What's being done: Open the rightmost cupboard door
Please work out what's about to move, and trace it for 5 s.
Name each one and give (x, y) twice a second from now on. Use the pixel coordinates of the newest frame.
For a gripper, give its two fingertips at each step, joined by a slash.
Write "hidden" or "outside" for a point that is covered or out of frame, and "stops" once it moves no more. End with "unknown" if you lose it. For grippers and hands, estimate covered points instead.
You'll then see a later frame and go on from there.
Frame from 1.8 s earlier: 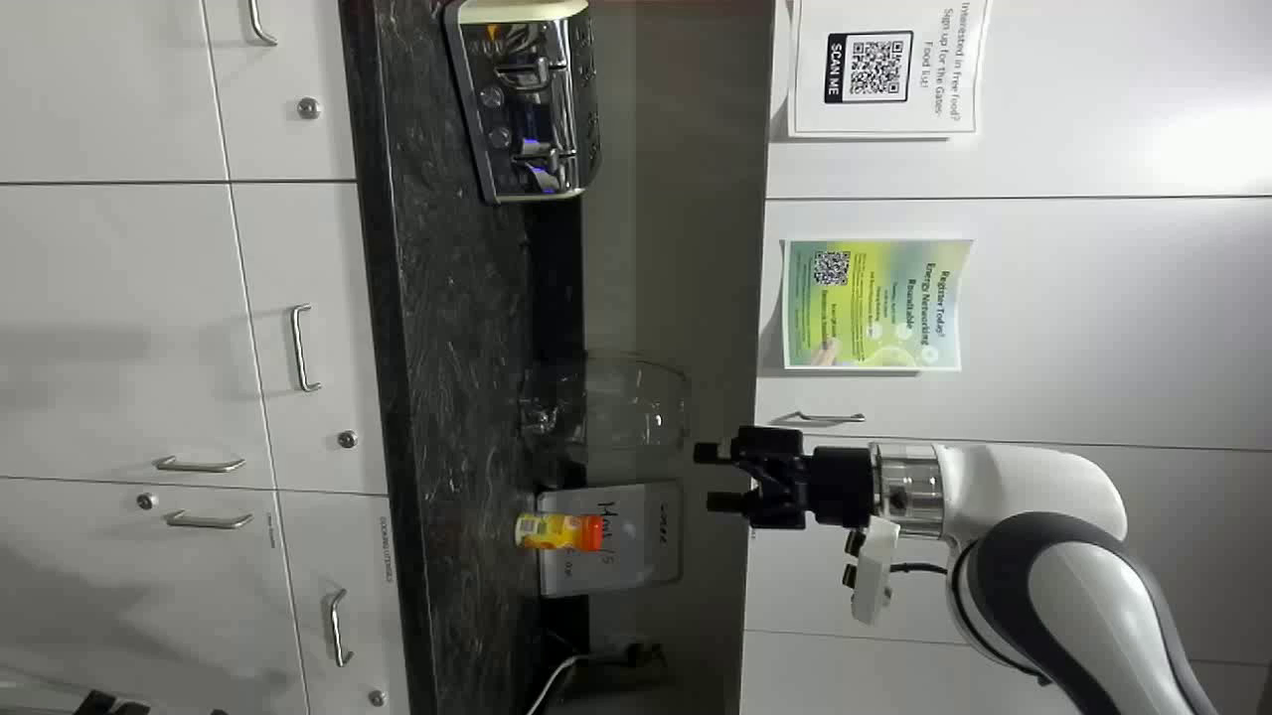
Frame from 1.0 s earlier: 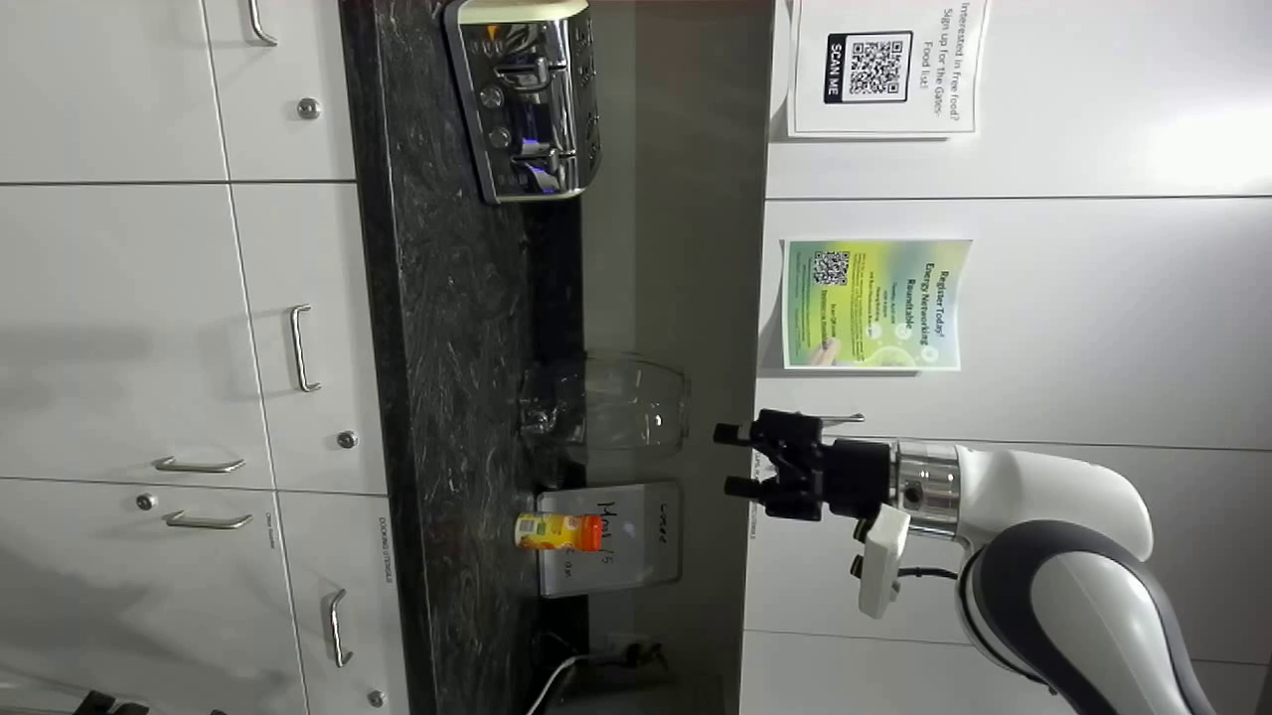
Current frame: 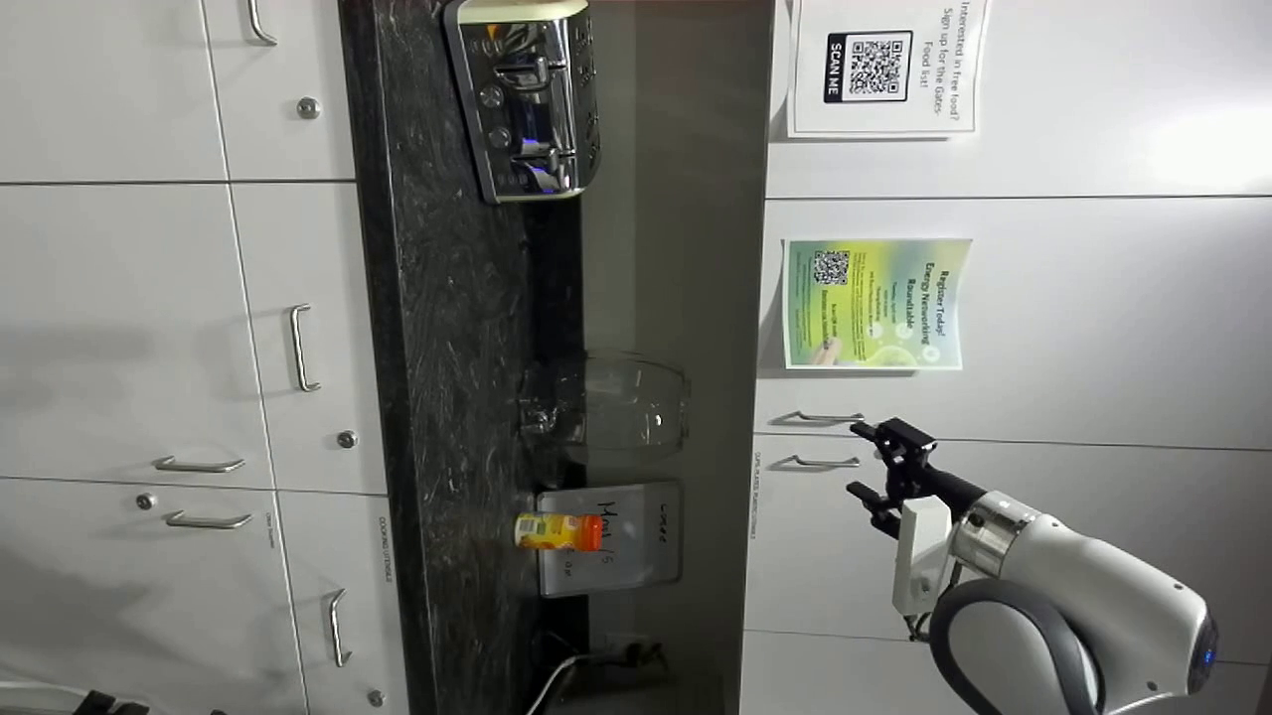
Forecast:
gripper: (854, 482)/(857, 427) (855, 486)/(858, 431) (885, 497)/(886, 442) (871, 483)/(870, 431) (860, 483)/(860, 432) (857, 490)/(859, 440) (852, 487)/(853, 439) (846, 467)/(847, 446) (846, 465)/(847, 460) (852, 478)/(852, 472) (863, 505)/(863, 500)

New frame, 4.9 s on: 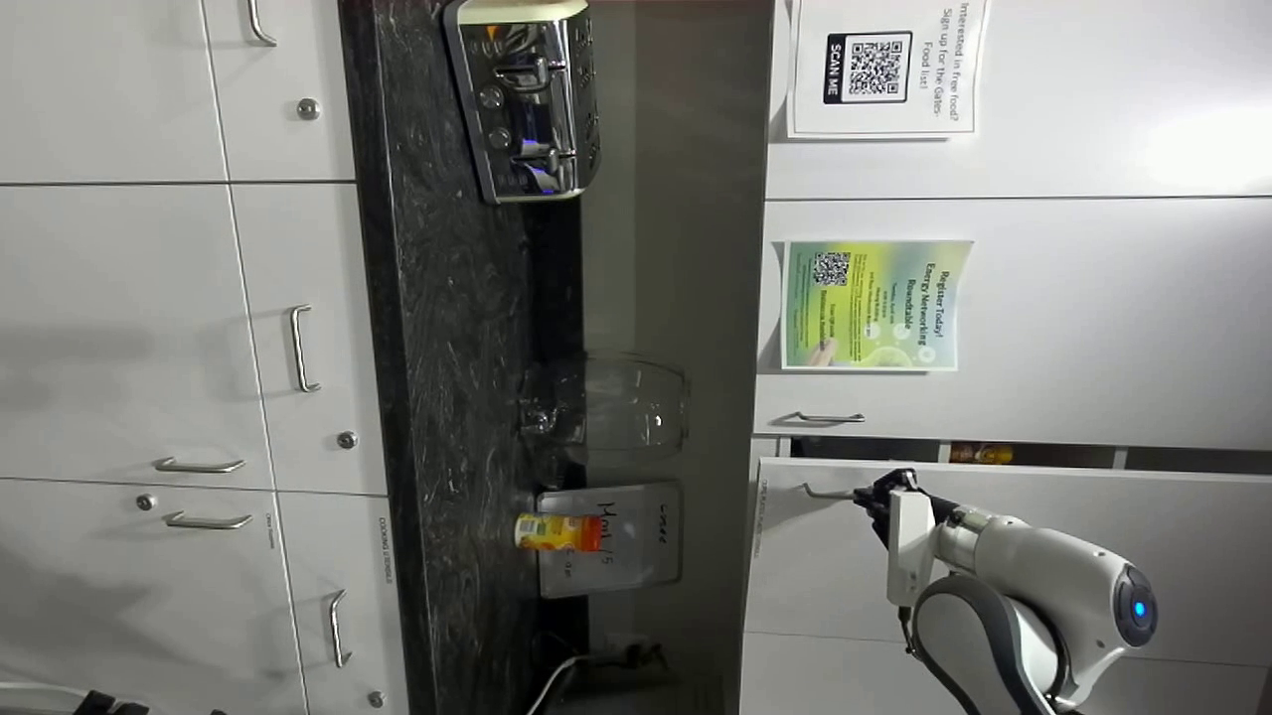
white cupboard door with metal handle: (1018, 558) (1019, 572) (1020, 585) (1020, 599) (1020, 613) (1020, 627) (1020, 641) (1021, 655) (1022, 664) stops
gripper: (860, 497)/(861, 492) (870, 527)/(870, 521) (878, 557)/(878, 551) (884, 583)/(884, 577) (887, 602)/(887, 596) (892, 634)/(892, 627) (897, 678)/(897, 671) (898, 701)/(898, 689) outside/(899, 699) outside/(899, 707) outside

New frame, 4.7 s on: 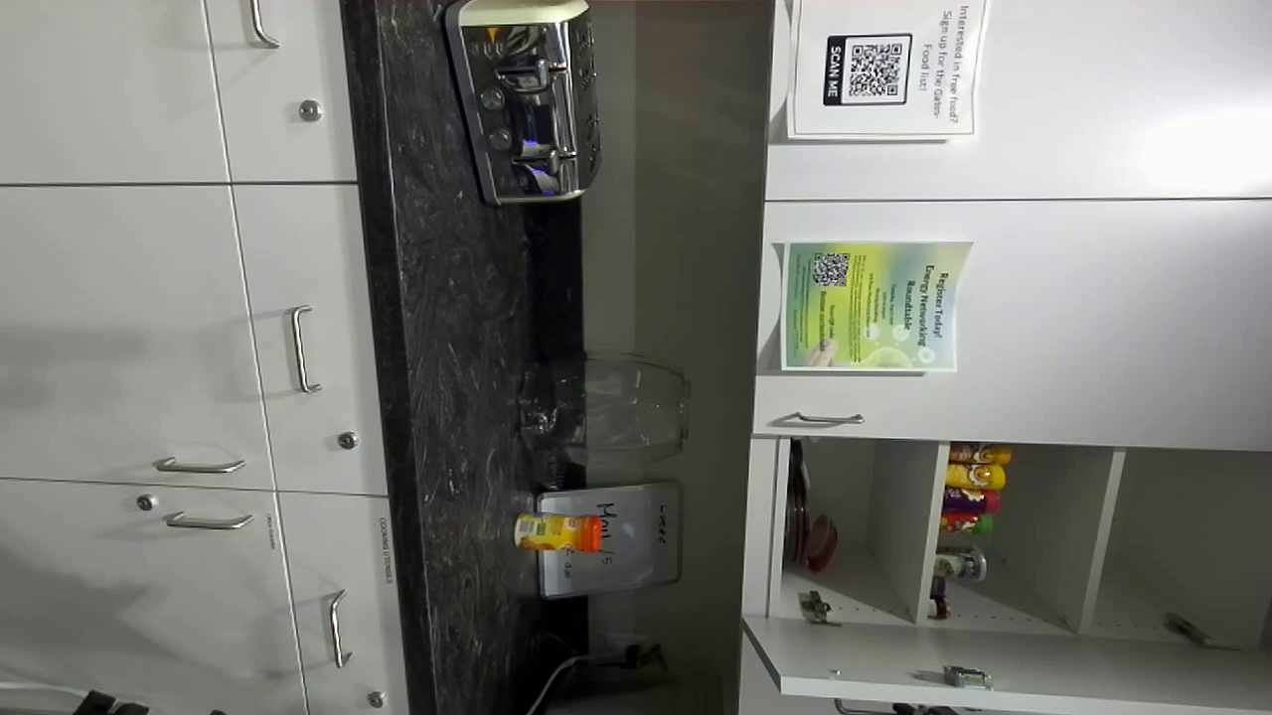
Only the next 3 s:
gripper: outside/(900, 709) outside outside outside outside outside outside/(1065, 708)

